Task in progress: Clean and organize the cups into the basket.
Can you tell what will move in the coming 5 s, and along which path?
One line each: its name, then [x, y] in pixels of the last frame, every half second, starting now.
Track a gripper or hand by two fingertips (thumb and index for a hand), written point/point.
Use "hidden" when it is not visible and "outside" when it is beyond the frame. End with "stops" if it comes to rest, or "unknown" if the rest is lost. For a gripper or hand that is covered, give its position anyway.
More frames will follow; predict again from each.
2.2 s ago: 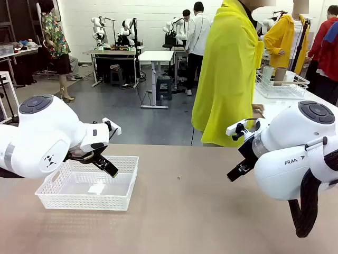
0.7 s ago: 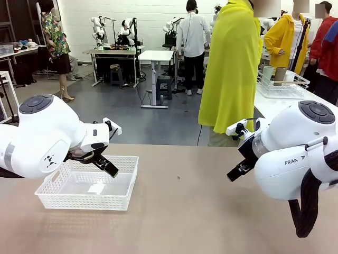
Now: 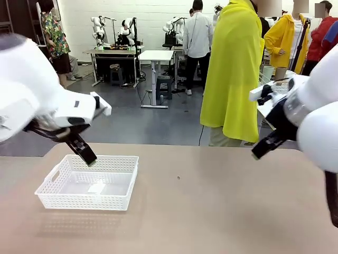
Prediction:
blue cleaning cloth: hidden hidden hidden [315, 115] [306, 93] [294, 74] [285, 70] [282, 74] [280, 75] [281, 78] [281, 81]
hand on the left: outside outside outside [310, 108]/[313, 115] [305, 79]/[309, 84] [295, 54]/[301, 57] [283, 51]/[293, 52] [283, 53]/[293, 54] [282, 52]/[293, 56] [283, 54]/[291, 58] [284, 55]/[288, 59]
hand on the right: outside outside [274, 71]/[278, 69] outside outside outside outside [274, 54]/[279, 52] outside outside outside
robot's left gripper: [91, 163]/[74, 145] [72, 145]/[53, 124] [77, 141]/[58, 126] [37, 115]/[33, 128] outside outside outside outside stops
robot's right gripper: [280, 143]/[258, 157] [309, 165]/[285, 186] [305, 159]/[280, 172] [334, 161]/[323, 147] outside outside outside stops

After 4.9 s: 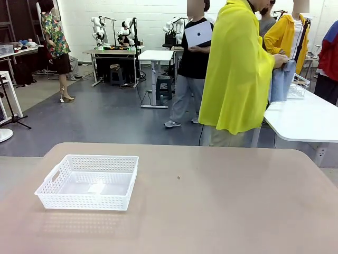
mint green cup: hidden hidden hidden [275, 60] [277, 72] [285, 104] [255, 171] [248, 182] stops
blue cleaning cloth: [281, 80] [280, 83] [281, 83] [285, 80] [273, 92] [275, 99] [278, 101] [280, 100] [279, 95] [273, 93] [267, 92]
hand on the left: [285, 56]/[289, 59] [281, 52]/[285, 56] [287, 52]/[290, 57] [286, 57]/[292, 63] [277, 63]/[286, 70] [284, 94]/[291, 103] [253, 150]/[244, 170] [259, 153]/[249, 170] [297, 118]/[303, 126] [288, 98]/[294, 104] [279, 77]/[286, 82]
hand on the right: outside outside outside outside outside [279, 60]/[285, 69] [283, 63]/[289, 73] [285, 64]/[290, 73] [281, 61]/[287, 68] [277, 59]/[280, 67] [272, 58]/[274, 65]
robot's left gripper: outside outside outside outside outside outside outside outside outside outside [28, 147]/outside
robot's right gripper: outside outside outside outside outside outside outside outside outside outside [336, 202]/outside

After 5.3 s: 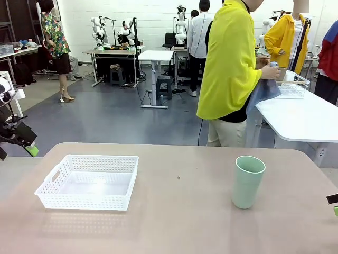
brown cup: [280, 77] [280, 77] hidden hidden hidden [271, 65] stops
blue cleaning cloth: [264, 91] [268, 87] [270, 86] [277, 82] [287, 70] [282, 71] stops
hand on the left: [274, 65]/[280, 68] [277, 66]/[281, 69] [279, 66]/[283, 69] [282, 62]/[287, 63] [285, 52]/[291, 55] [282, 56]/[291, 63] [280, 56]/[288, 64] [279, 56]/[286, 66] [279, 58]/[285, 67] [279, 59]/[285, 68] [278, 58]/[282, 67]
hand on the right: [269, 58]/[270, 63] [276, 61]/[277, 66] [274, 64]/[277, 68] [275, 62]/[279, 64] [275, 56]/[279, 59] outside outside outside outside outside outside
robot's left gripper: [34, 154]/[7, 157] [33, 150]/[6, 153] [39, 158]/[12, 158] [49, 169]/[24, 167] [53, 172]/[29, 170] [54, 168]/[30, 167] [56, 171]/[32, 170] [54, 174]/[31, 171] [52, 178]/[28, 175] [55, 186]/[33, 184] [52, 190]/[49, 190]
robot's right gripper: [331, 202]/outside [333, 202]/outside [299, 196]/[307, 211] [286, 196]/[293, 210] [267, 184]/[275, 202] [263, 184]/[270, 202] [262, 184]/[269, 202] [256, 180]/[262, 198] [242, 183]/[249, 200] [237, 184]/[244, 201] [235, 188]/[238, 196]

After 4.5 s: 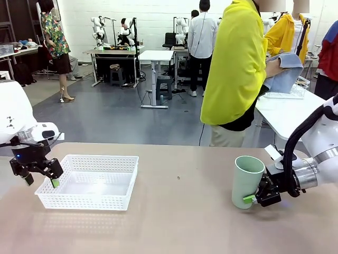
white perforated plastic basket: [90, 183] [90, 183] [90, 183] [99, 181] [114, 180] [132, 181] [150, 182] [174, 176] [202, 165] [201, 168] [201, 172]
mint green cup: [247, 182] [246, 182] [245, 183] [247, 172] [251, 154] [260, 133] [268, 111] [271, 103] stops
robot's left gripper: [55, 186]/[33, 184] [52, 190]/[49, 190] [53, 190]/[49, 189] [55, 189]/[54, 189] [81, 184]/[79, 184] [104, 181]/[102, 181] [109, 182]/[107, 182] [142, 173]/[140, 173] [162, 164]/[160, 164] [160, 168]/[159, 168] [161, 170]/[159, 170]
robot's right gripper: [237, 184]/[244, 201] [235, 188]/[238, 196] [234, 189]/[238, 198] [234, 188]/[238, 197] [238, 152]/[245, 168] [250, 114]/[257, 130] [256, 109]/[260, 123] [256, 111]/[258, 123] [257, 110]/[259, 122] stops

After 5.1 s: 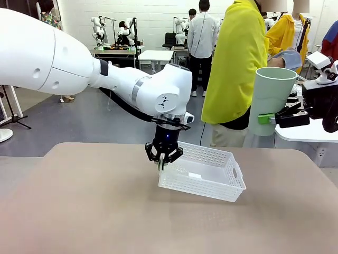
mint green cup: [270, 101] [270, 101] [270, 101] [270, 101] [251, 120] [231, 139] [227, 149] [228, 152] [225, 155] [219, 160] [213, 165]
blue cleaning cloth: [285, 69] [287, 72] [288, 77] hidden hidden hidden hidden hidden hidden hidden hidden
hand on the left: [280, 59]/[285, 65] [285, 56]/[293, 63] [287, 58]/[293, 63] [281, 59]/[287, 66] outside outside outside outside outside outside outside
robot's right gripper: [257, 107]/[258, 119] [256, 107]/[258, 119] [256, 107]/[258, 119] [256, 107]/[258, 119] [255, 110]/[257, 122] [234, 145]/[234, 160] [233, 156]/[235, 171] [234, 155]/[236, 170] [226, 156]/[229, 171] [219, 161]/[222, 174] [215, 169]/[219, 181]

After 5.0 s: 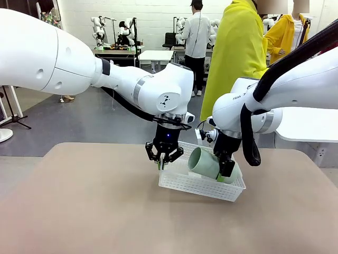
mint green cup: [213, 165] [212, 169] [213, 173] stops
brown cup: hidden hidden hidden hidden [274, 71] [277, 72] [283, 75] [293, 95] [284, 162] [275, 178] [275, 178]
blue cleaning cloth: hidden hidden hidden hidden [280, 90] [281, 91] [289, 88] [292, 91] [287, 94] [287, 94] [285, 90]
hand on the left: outside outside outside outside [291, 61]/[297, 67] [291, 63]/[297, 72] [281, 67]/[293, 73] [295, 86]/[306, 88] [279, 143]/[278, 159] [271, 157]/[265, 175] [292, 130]/[291, 142]
hand on the right: outside outside outside outside outside outside [280, 62]/[285, 69] [288, 62]/[296, 72] [290, 67]/[297, 75] [291, 67]/[297, 75] [287, 64]/[294, 72]
robot's right gripper: [215, 169]/[219, 181] [215, 171]/[219, 185] [215, 168]/[220, 183] [237, 150]/[240, 166] [293, 145]/[304, 165] [334, 136]/outside outside stops

